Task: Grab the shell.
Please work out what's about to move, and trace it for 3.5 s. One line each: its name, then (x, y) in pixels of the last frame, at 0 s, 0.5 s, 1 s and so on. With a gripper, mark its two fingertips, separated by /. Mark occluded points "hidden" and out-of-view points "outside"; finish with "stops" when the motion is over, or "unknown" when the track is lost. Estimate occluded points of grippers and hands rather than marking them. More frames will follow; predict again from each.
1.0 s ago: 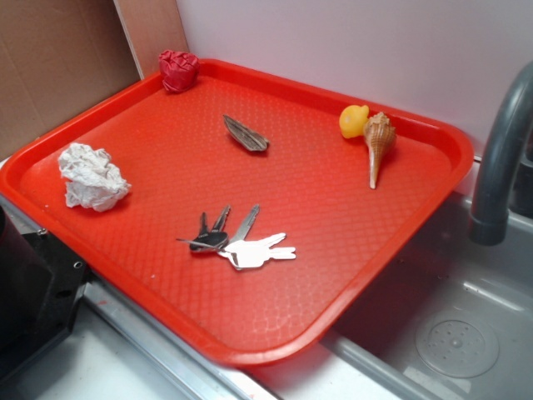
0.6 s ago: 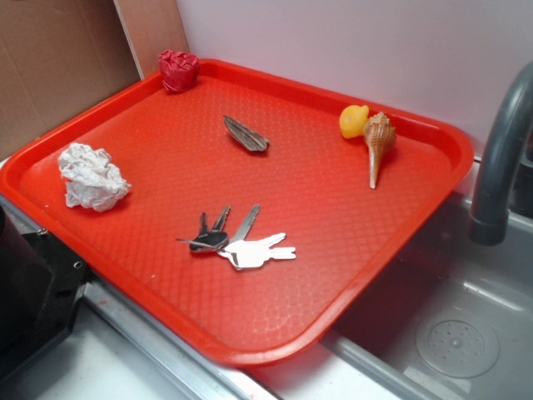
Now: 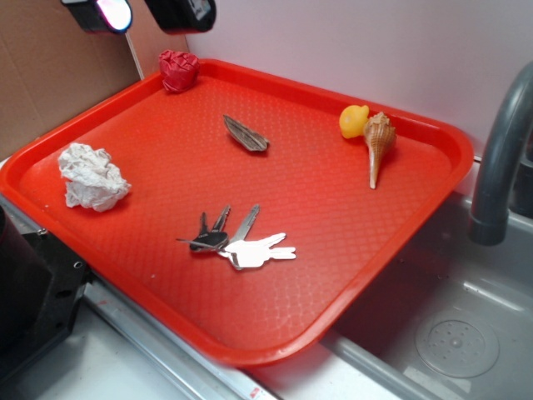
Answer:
tan spiral seashell: (379, 142) (379, 142) (379, 142) (372, 144) (364, 147) (357, 149) (233, 82) (121, 40)
robot's right gripper: (137, 35)/(202, 31) (141, 36)/(205, 31) (251, 94)/(314, 100) (315, 115)/(380, 122) (355, 138)/(415, 142) (378, 142)/(422, 151) (232, 75)/(273, 79) (121, 52)/(162, 52)

